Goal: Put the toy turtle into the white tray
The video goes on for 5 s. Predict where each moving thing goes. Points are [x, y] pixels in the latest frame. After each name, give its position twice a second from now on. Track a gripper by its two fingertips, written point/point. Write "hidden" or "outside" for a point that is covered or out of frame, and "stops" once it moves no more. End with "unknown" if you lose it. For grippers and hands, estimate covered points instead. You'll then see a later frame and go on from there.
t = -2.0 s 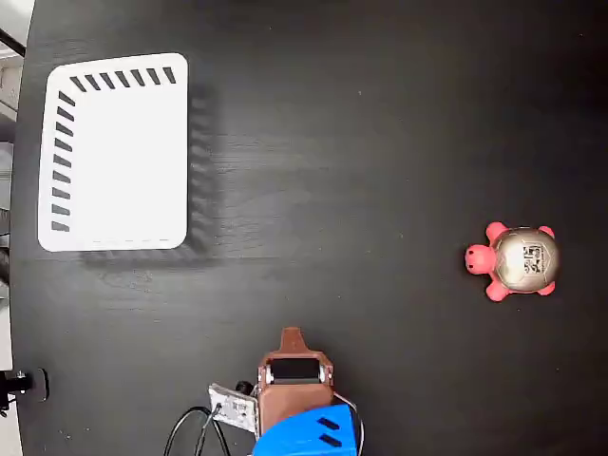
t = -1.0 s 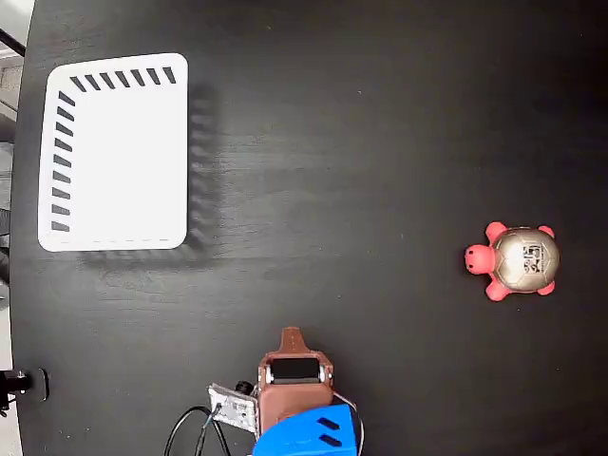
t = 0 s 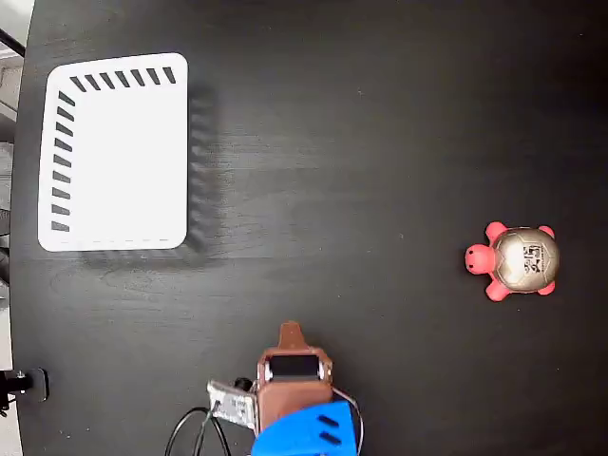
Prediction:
red toy turtle with gold shell: [516, 260] [516, 260] [516, 260] [516, 260] [516, 260] [516, 260] [516, 260] [516, 261] [516, 263] [513, 266] [502, 270]
brown robot gripper: [291, 322]/[292, 329] [367, 318]/[366, 325] [442, 313]/[440, 320] [510, 300]/[508, 310] [533, 258]/[522, 305] [546, 222]/[528, 300] [536, 220]/[521, 296] [534, 219]/[518, 293] [529, 229]/[517, 293] [522, 237]/[513, 294] [510, 241]/[502, 299]

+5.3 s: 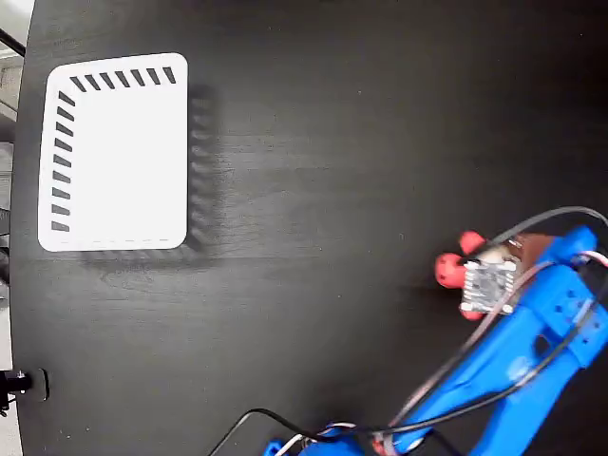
red toy turtle with gold shell: [494, 273] [395, 223] [231, 185] [102, 157] [96, 147] [114, 146] [120, 147] stops
brown robot gripper: [503, 243]/[494, 303] [403, 193]/[393, 258] [228, 154]/[239, 221] [90, 131]/[117, 188] [84, 122]/[112, 175] [102, 121]/[128, 172] [101, 117]/[131, 174] [88, 101]/[129, 177] [81, 114]/[119, 194] [185, 202]/[202, 258] [271, 287]/[275, 321]

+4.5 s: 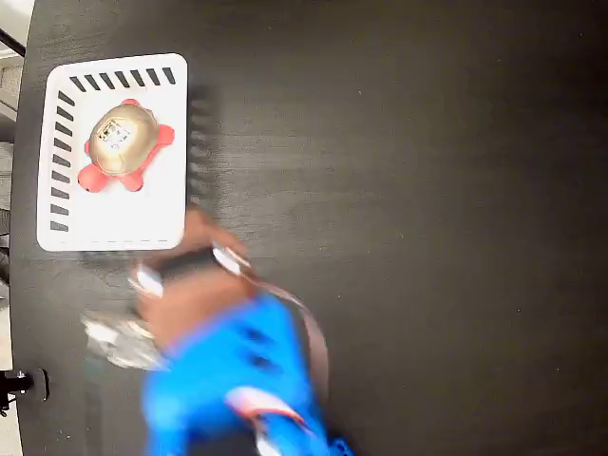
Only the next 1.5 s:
brown robot gripper: [192, 208]/[208, 262] [273, 288]/[277, 322] [298, 310]/[299, 333] [299, 329]/[300, 334]

